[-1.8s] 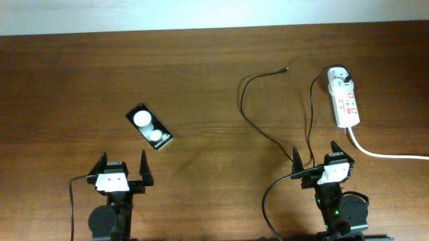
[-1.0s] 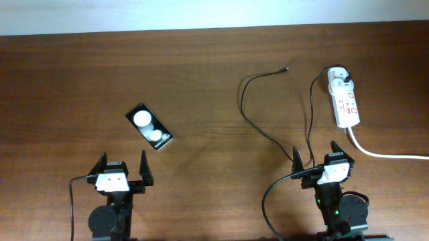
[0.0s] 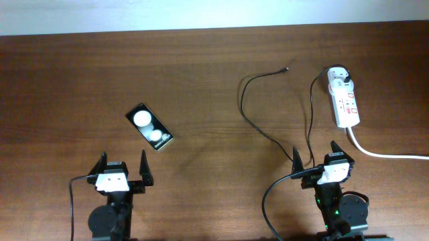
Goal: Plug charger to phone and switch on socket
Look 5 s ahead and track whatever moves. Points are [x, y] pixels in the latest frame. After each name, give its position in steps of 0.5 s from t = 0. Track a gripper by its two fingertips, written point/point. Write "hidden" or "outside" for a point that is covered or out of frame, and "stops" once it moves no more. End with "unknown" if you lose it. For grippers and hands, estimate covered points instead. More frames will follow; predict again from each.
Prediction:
robot's left gripper: [106, 154]/[142, 151] [106, 154]/[142, 151] [106, 154]/[142, 151] [106, 154]/[142, 151] [106, 154]/[142, 151] [106, 153]/[142, 151] [91, 142]/[134, 143] [86, 102]/[129, 100] [114, 105]/[148, 96] [110, 102]/[139, 81] [129, 116]/[157, 100]

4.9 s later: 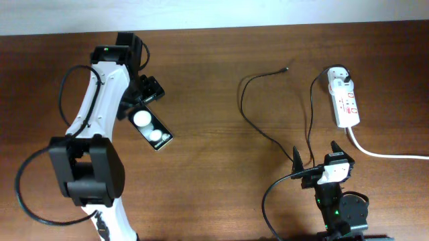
black smartphone: [149, 127] [149, 127] [149, 127] [149, 127] [149, 127] [144, 119] [139, 111] [153, 129] [167, 147] [204, 140] [205, 137]
robot's left gripper: [129, 116]/[156, 99] [134, 131]/[159, 114] [137, 134]/[161, 117] [139, 136]/[162, 119] [141, 134]/[159, 122] [143, 132]/[162, 121] [126, 107]/[149, 95] [67, 174]/[98, 156] [154, 147]/[172, 133] [199, 144]/[203, 126] [201, 144]/[203, 121]

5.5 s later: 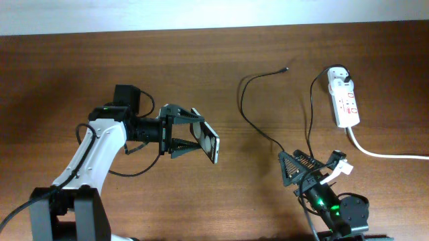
black smartphone: [205, 136] [204, 136] [204, 135] [204, 135] [208, 137] [221, 124] [216, 116] [193, 116] [181, 119] [190, 134] [196, 147]
robot's left gripper: [201, 143]/[203, 120] [200, 144]/[203, 120] [200, 143]/[203, 120] [200, 143]/[203, 120] [200, 147]/[203, 114] [169, 127]/[180, 141] [170, 131]/[172, 112] [176, 119]/[173, 106] [182, 107]/[182, 107] [179, 124]/[179, 124] [203, 144]/[203, 143]
robot's right gripper: [282, 153]/[296, 151] [280, 151]/[301, 145] [211, 166]/[237, 151] [198, 143]/[211, 138] [206, 142]/[207, 141] [256, 129]/[256, 129] [219, 118]/[219, 118] [185, 128]/[186, 128] [182, 119]/[182, 120] [213, 130]/[241, 136] [255, 135]/[284, 146]

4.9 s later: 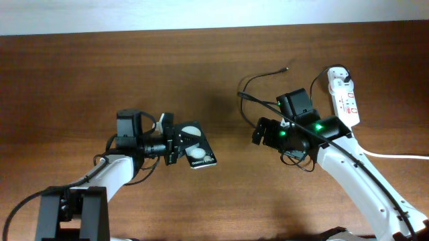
black charger cable: [287, 119] [287, 119] [287, 119] [287, 119] [294, 123] [301, 129] [303, 135] [304, 136] [304, 136] [305, 137] [299, 143]
robot's left gripper: [201, 140]/[201, 140] [204, 149]/[204, 148] [204, 148]/[204, 148] [204, 147]/[204, 147] [204, 147]/[204, 147] [204, 147]/[204, 147] [204, 147]/[204, 147] [204, 147]/[204, 147] [204, 147]/[204, 147] [204, 147]/[204, 146] [203, 137]/[203, 137]
robot's right gripper: [254, 135]/[284, 146] [256, 132]/[285, 142] [281, 94]/[313, 107] [261, 66]/[280, 84] [260, 85]/[260, 85] [273, 129]/[273, 129] [250, 133]/[276, 131] [268, 116]/[280, 118] [272, 117]/[274, 117] [274, 119]/[274, 119] [262, 116]/[263, 116]

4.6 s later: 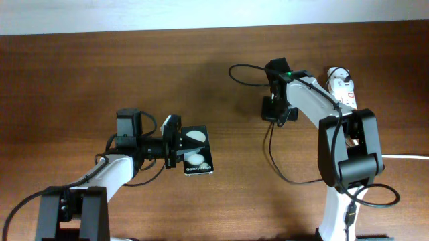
black smartphone: [197, 150] [195, 133] [192, 115] [191, 112] [191, 113] [192, 114] [192, 115] [192, 115] [190, 114] [188, 110] [196, 115]
black charger cable: [305, 138] [297, 145] [290, 152] [286, 153] [283, 153] [282, 155] stops
robot's left gripper: [204, 146]/[204, 146] [202, 131]/[202, 131] [197, 103]/[197, 103] [198, 107]/[198, 107] [199, 108]/[199, 107] [199, 109]/[199, 109] [200, 110]/[200, 110] [200, 110]/[200, 110] [199, 109]/[199, 109] [197, 107]/[197, 107] [196, 101]/[196, 100]
robot's right gripper: [275, 121]/[275, 121] [257, 118]/[258, 118] [245, 145]/[245, 145] [219, 157]/[219, 157] [213, 157]/[213, 157] [212, 159]/[212, 159] [212, 159]/[212, 159] [211, 157]/[211, 157] [210, 155]/[211, 155] [210, 148]/[210, 148] [207, 142]/[207, 142]

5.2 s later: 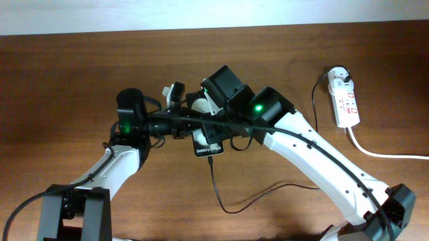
black smartphone: [204, 125] [198, 137] [208, 123] [218, 109] [223, 105] [222, 113] [223, 114] stops
black charger cable: [279, 159] [282, 165] [282, 157] [282, 148] [283, 145] [285, 149] stops
robot's left gripper: [213, 120]/[213, 120] [205, 133]/[205, 133] [220, 83]/[221, 83] [240, 92]/[240, 92] [227, 105]/[227, 105] [222, 112]/[228, 110] [215, 112]/[231, 108] [190, 118]/[216, 108] [78, 115]/[123, 107] [40, 187]/[90, 167] outside/[57, 222]
robot's right gripper: [204, 131]/[211, 129] [292, 115]/[292, 115] [377, 128]/[377, 128] [369, 132]/[370, 132] [348, 131]/[349, 131] [348, 131]/[348, 131] [347, 131]/[348, 131] [347, 130]/[348, 130] [345, 123]/[350, 124] [291, 117]/[325, 127] [322, 116]/[322, 116]

